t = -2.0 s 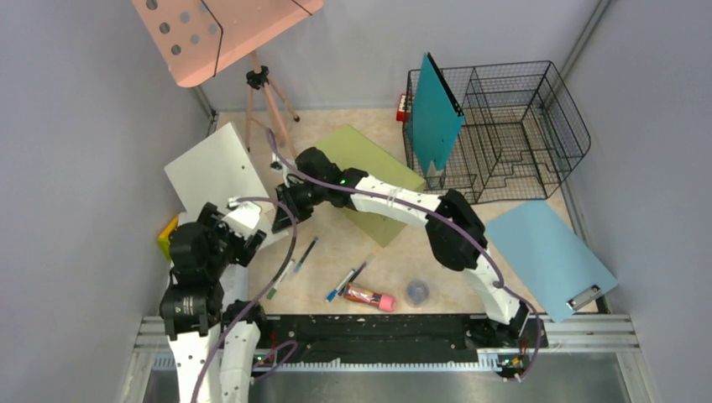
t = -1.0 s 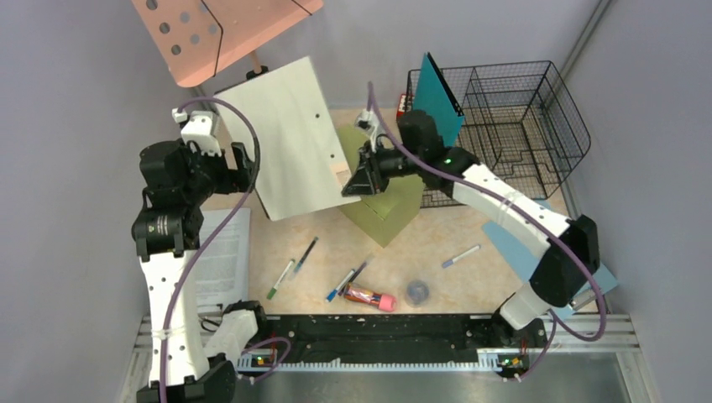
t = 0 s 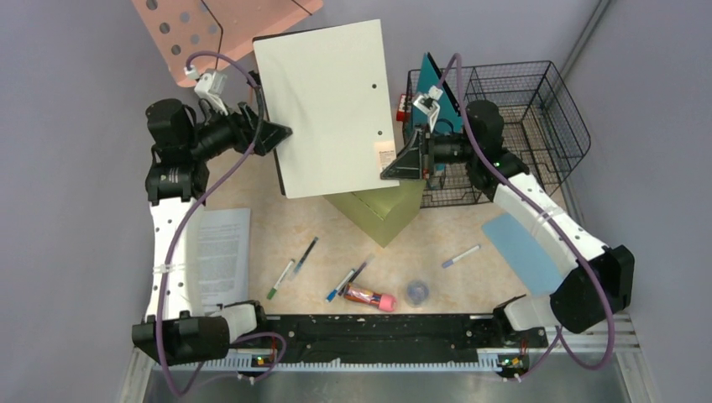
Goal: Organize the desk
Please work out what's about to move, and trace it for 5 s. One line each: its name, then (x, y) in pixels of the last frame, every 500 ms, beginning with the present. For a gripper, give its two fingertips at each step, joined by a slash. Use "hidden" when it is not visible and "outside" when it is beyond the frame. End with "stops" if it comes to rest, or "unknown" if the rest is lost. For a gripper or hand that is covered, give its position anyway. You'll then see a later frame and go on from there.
white binder: (327, 108) (328, 115) (331, 125) (337, 154) (345, 164) (357, 159) (418, 114) (526, 44) (532, 52) (496, 79) (477, 107)
robot's left gripper: (269, 123)/(290, 128) (296, 128)/(300, 131) (306, 140)/(306, 140) (311, 167)/(311, 167) (318, 177)/(318, 177) (319, 178)/(319, 178) (308, 155)/(315, 167) (299, 153)/(313, 162) (295, 152)/(311, 162) stops
robot's right gripper: (381, 173)/(381, 171) (381, 180)/(381, 178) (383, 183)/(382, 178) (387, 174)/(386, 160) (382, 166)/(380, 155) (383, 163)/(383, 161) (452, 114)/(453, 113) (547, 46)/(553, 45) (546, 60)/(553, 61) (488, 96)/(495, 96) (474, 121)/(480, 120)

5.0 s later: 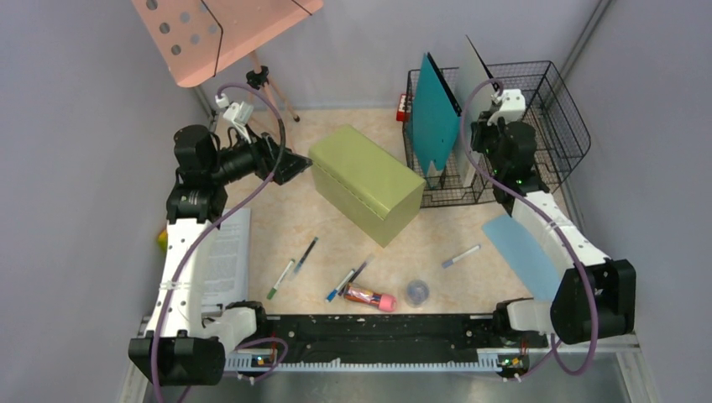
white binder: (476, 109) (483, 102) (476, 106) (476, 103) (470, 103) (466, 103) (463, 102) (460, 101) stops
robot's left gripper: (292, 151)/(311, 159) (292, 152)/(311, 159) (293, 153)/(311, 159) (293, 153)/(312, 159) (294, 155)/(312, 161) (293, 156)/(311, 162) (292, 156)/(311, 162) (292, 162)/(311, 167) (292, 164)/(311, 171) stops
robot's right gripper: (474, 122)/(480, 122) (480, 119)/(486, 119) (469, 115)/(476, 116) (472, 101)/(478, 102) (462, 103)/(468, 104) (457, 107)/(463, 108) (457, 107)/(463, 107) (458, 97)/(464, 97) (454, 97)/(461, 97) stops

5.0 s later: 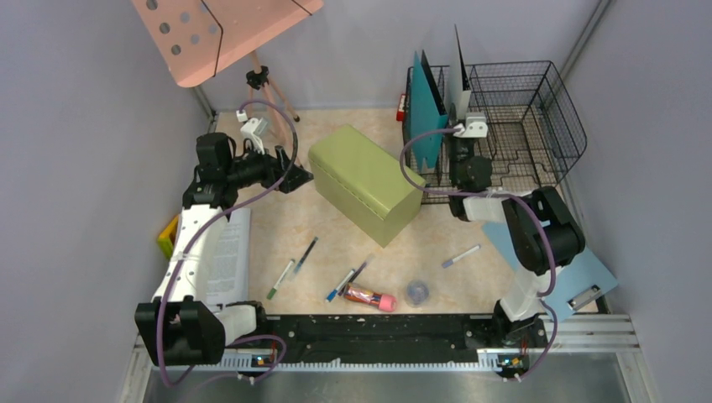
white binder: (458, 98) (455, 109) (448, 116) stops
olive green box: (366, 184) (366, 184) (366, 184) (366, 184) (366, 184) (359, 179) (343, 169) (337, 166) stops
robot's left gripper: (293, 168)/(312, 174) (292, 168)/(312, 174) (277, 165)/(302, 170) (265, 168)/(294, 176) (259, 175)/(289, 184) (228, 196)/(262, 201) (183, 248)/(217, 243) (166, 275)/(200, 269) (170, 287)/(202, 281) (177, 286)/(207, 282) (187, 277)/(217, 281)
robot's right gripper: (455, 103)/(461, 103) (452, 127)/(457, 127) (446, 111)/(481, 111) (439, 144)/(470, 130) (404, 218)/(418, 198) (391, 229)/(404, 211) (367, 200)/(382, 184) (361, 204)/(375, 187) (363, 234)/(372, 212) (365, 236)/(373, 214) (367, 238)/(376, 216)

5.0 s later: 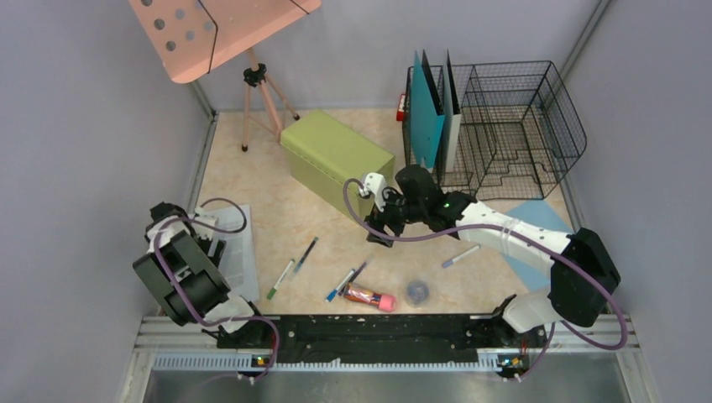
clipboard with printed sheet: (222, 257) (231, 252) (236, 250) stops
robot's left gripper: (188, 277)/(217, 281) (203, 262)/(230, 271) (217, 245)/(244, 253) (215, 213)/(246, 221) (243, 210)/(273, 224) (250, 210)/(279, 223) (257, 207)/(285, 220) (263, 204)/(292, 217) (262, 203)/(290, 217) (261, 201)/(290, 215) (263, 196)/(291, 211)
robot's right gripper: (367, 238)/(375, 216) (368, 241)/(375, 219) (410, 223)/(423, 199) (494, 236)/(516, 220) (539, 246)/(569, 236) (567, 252)/(594, 239) (571, 259)/(592, 244) (566, 267)/(583, 253) (574, 263)/(580, 258) (579, 256)/(579, 256) (589, 244)/(590, 244)

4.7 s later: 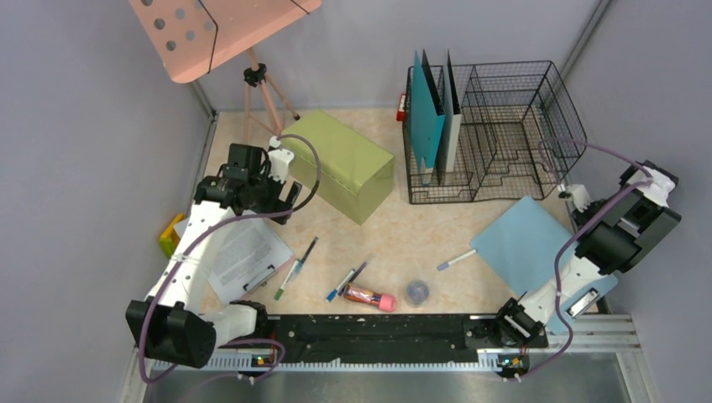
light blue clipboard: (542, 263) (551, 247) (559, 219) (545, 228) (545, 224) (543, 222) (542, 220) (539, 208) (518, 183) (474, 180) (463, 184)
robot's left gripper: (262, 200)/(290, 215) (265, 187)/(294, 203) (269, 184)/(297, 201) (270, 184)/(298, 201) (271, 184)/(298, 201) (271, 184)/(299, 200) (280, 179)/(307, 196) (320, 154)/(344, 173) (361, 128)/(383, 146) (397, 130)/(411, 157) (420, 157)/(422, 177)
robot's right gripper: (581, 252)/(582, 251) (600, 236)/(600, 236) (597, 222)/(598, 221) (586, 230)/(586, 229) (587, 227)/(588, 226) (575, 242)/(576, 240) (566, 240)/(566, 240) (567, 218)/(567, 217) (537, 193)/(537, 193) (493, 187)/(493, 186) (481, 185)/(481, 185)

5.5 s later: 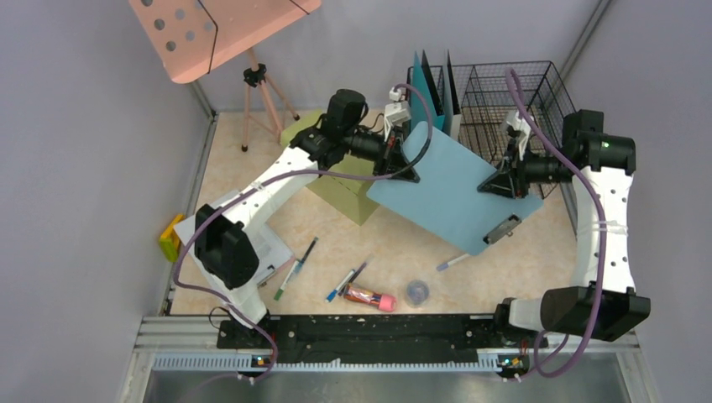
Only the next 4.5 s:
white binder: (449, 116) (449, 116) (449, 116) (449, 116) (449, 116) (452, 116) (460, 116) (469, 116) stops
light blue clipboard: (454, 188) (414, 145) (413, 134) (421, 136) (434, 143) (494, 140) (519, 147) (521, 143) (521, 143) (514, 155)
robot's left gripper: (420, 178)/(420, 178) (380, 143)/(380, 143) (371, 136)/(371, 136) (378, 135)/(378, 135) (391, 134)/(392, 135) (369, 96)/(387, 102) (385, 114)/(411, 118) (390, 105)/(413, 107) (409, 115)/(413, 115) (404, 113)/(404, 113)
robot's right gripper: (478, 187)/(480, 183) (484, 151)/(500, 138) (474, 155)/(484, 145) (465, 161)/(469, 151) (473, 154)/(473, 153) (529, 155)/(530, 155) (548, 170)/(548, 170) (548, 162)/(549, 162) (548, 162)/(549, 162) (543, 171)/(543, 172)

